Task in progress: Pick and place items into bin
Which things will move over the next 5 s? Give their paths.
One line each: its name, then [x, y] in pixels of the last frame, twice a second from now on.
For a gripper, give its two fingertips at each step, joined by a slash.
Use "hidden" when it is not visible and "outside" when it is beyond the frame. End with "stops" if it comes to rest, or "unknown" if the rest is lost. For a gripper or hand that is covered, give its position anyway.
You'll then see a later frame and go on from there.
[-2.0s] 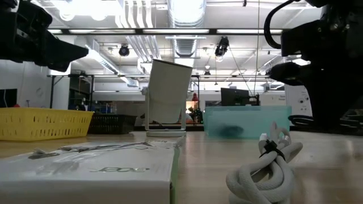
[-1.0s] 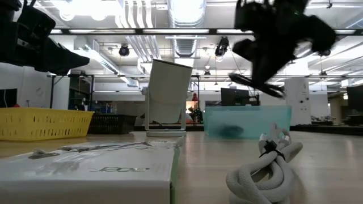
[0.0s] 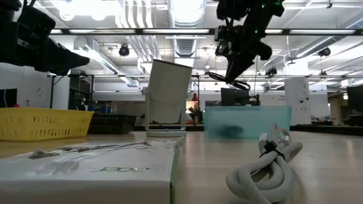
black coiled cable: [229, 81] [230, 85] [231, 90] [231, 97] [230, 105] [231, 124] [231, 130] stops
robot's right gripper: [227, 83]/[227, 83] [227, 87]/[227, 87] [231, 93]/[231, 93] [229, 99]/[229, 99] [226, 108]/[226, 108] [234, 120]/[234, 120] [234, 122]/[234, 122] [230, 113]/[232, 113] [222, 84]/[223, 86] [221, 48]/[218, 52] [243, 43]/[228, 52]

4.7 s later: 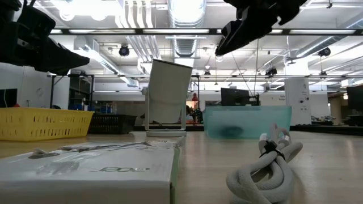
white braided cable bundle: [267, 167] [267, 167] [267, 167] [267, 167] [267, 167] [267, 167] [272, 167] [286, 167] [293, 161] [284, 139] [277, 113]
robot's right gripper: [227, 49]/[221, 54] [259, 34]/[238, 45] [283, 55]/[249, 65] [290, 94]/[248, 99] [305, 125]/[250, 125] [302, 147]/[246, 143] [302, 152]/[255, 147] [304, 154]/[285, 153] [314, 148]/[304, 148] [303, 131]/[295, 131] [299, 112]/[293, 112]

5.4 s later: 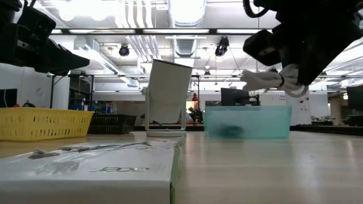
white braided cable bundle: [277, 80] [275, 63] [258, 42] [242, 40] [232, 54] [224, 67] [225, 80] [230, 106] [236, 117] hidden hidden
robot's right gripper: [300, 86]/[294, 87] [296, 72]/[291, 72] [274, 55]/[271, 56] [255, 48]/[253, 49] [246, 54]/[244, 55] [237, 73]/[237, 74] [236, 83]/[237, 83] [241, 110]/[242, 110] [244, 114]/[246, 114] stops

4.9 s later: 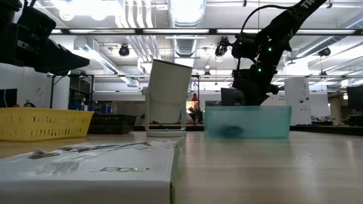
robot's right gripper: [245, 114]/[248, 113] [236, 106]/[241, 107] [251, 57]/[251, 64] outside/[361, 16] outside outside outside outside outside outside outside

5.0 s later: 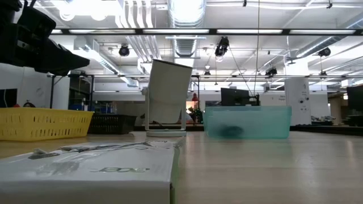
red USB charger: hidden hidden hidden hidden hidden [361, 70] [333, 66] [273, 42] [233, 36] [220, 42] [216, 39]
robot's right gripper: outside outside outside outside outside outside outside/[330, 64] [272, 38]/[256, 44] [225, 38]/[218, 42] [223, 37]/[217, 42] [215, 31]/[210, 35]

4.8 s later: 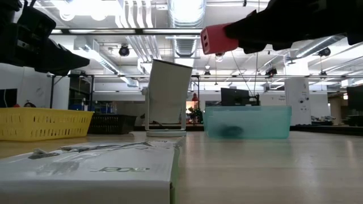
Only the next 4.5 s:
red USB charger: [220, 39] [210, 40] [207, 41] [203, 33] [201, 29] stops
robot's left gripper: [85, 68]/[85, 68] [90, 56]/[89, 55] [100, 36]/[91, 29] [124, 28]/[117, 22] [160, 24]/[156, 18] [179, 22]/[178, 16] [184, 29]/[185, 24] [184, 31]/[184, 28] [184, 31]/[184, 29] [179, 28]/[179, 25]
robot's right gripper: [222, 35]/[215, 39] [211, 36]/[207, 39] [207, 36]/[204, 40] [204, 30]/[202, 35] [201, 24]/[200, 29] [202, 25]/[200, 30] [202, 25]/[200, 30] [202, 26]/[200, 30] [202, 27]/[200, 32] [204, 15]/[202, 20]

